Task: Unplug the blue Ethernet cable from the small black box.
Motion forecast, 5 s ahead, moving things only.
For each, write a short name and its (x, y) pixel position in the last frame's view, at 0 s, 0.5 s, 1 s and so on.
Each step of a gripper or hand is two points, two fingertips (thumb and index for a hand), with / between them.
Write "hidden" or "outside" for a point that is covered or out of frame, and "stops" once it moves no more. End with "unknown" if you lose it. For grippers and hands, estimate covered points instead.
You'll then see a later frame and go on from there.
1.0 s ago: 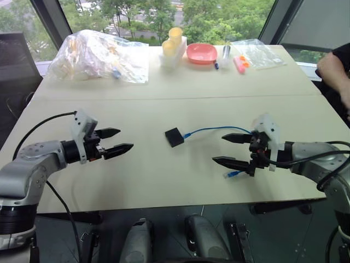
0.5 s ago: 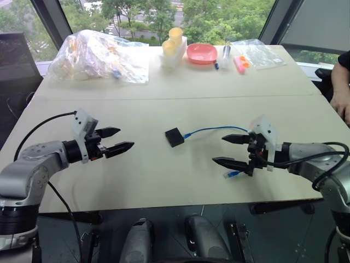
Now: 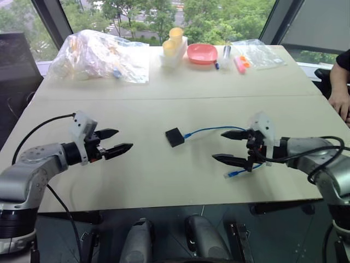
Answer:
small black box: (174, 137) (172, 138) (172, 138) (171, 94) (163, 94) (161, 95) (161, 95) stops
blue Ethernet cable: (234, 147) (232, 146) (232, 146) (229, 130) (222, 129) (220, 130) (220, 129) (219, 129) (219, 128) (217, 129) (215, 128)
left gripper: (119, 131)/(133, 144) (111, 131)/(121, 149) (116, 139)/(128, 156) (129, 98)/(138, 106) (158, 92)/(161, 98) (163, 93)/(164, 97) (163, 92)/(164, 96) (162, 89)/(164, 92) stops
right gripper: (220, 135)/(212, 156) (188, 123)/(186, 143) (183, 135)/(183, 140) (182, 96)/(182, 99) (175, 96)/(175, 100) (173, 98)/(173, 101) (175, 97)/(173, 104) (175, 94)/(172, 102) (175, 91)/(170, 100) stops
human hand on the left: (349, 106)/(346, 121) (349, 104)/(349, 121) (349, 107)/(349, 122) (349, 101)/(346, 112) (349, 100)/(348, 109) (349, 98)/(349, 106) (349, 99)/(349, 107) (349, 100)/(348, 109) stops
human hand on the right: outside outside outside (343, 115)/(341, 120) (344, 112)/(343, 118) (346, 108)/(344, 113) (346, 108)/(344, 113) (344, 111)/(341, 115) stops

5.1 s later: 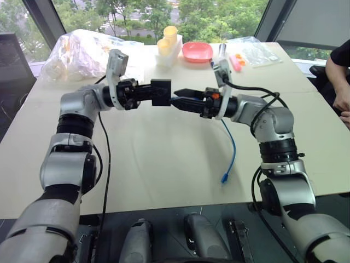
small black box: (161, 93) (161, 93) (161, 93) (159, 92) (159, 93) (160, 96) (161, 98) (163, 100) (162, 101) (162, 101) (163, 105)
blue Ethernet cable: (214, 128) (214, 129) (214, 129) (215, 130) (217, 132) (217, 134) (217, 135) (218, 136) (218, 136) (224, 140) (242, 152)
left gripper: (163, 89)/(165, 93) (163, 90)/(165, 93) (164, 90)/(165, 93) (161, 88)/(163, 92) (161, 89)/(163, 92) (162, 93)/(164, 96) (164, 95)/(165, 98) (165, 98)/(166, 101) (164, 98)/(165, 101) (164, 99)/(165, 102) (165, 102)/(166, 105)
right gripper: (173, 93)/(169, 101) (174, 94)/(169, 103) (177, 94)/(172, 102) (185, 95)/(179, 104) (182, 99)/(178, 105) (180, 99)/(175, 109) (178, 100)/(174, 110) (175, 102)/(173, 112) (174, 105)/(173, 110) (180, 108)/(179, 111) (201, 112)/(197, 116)

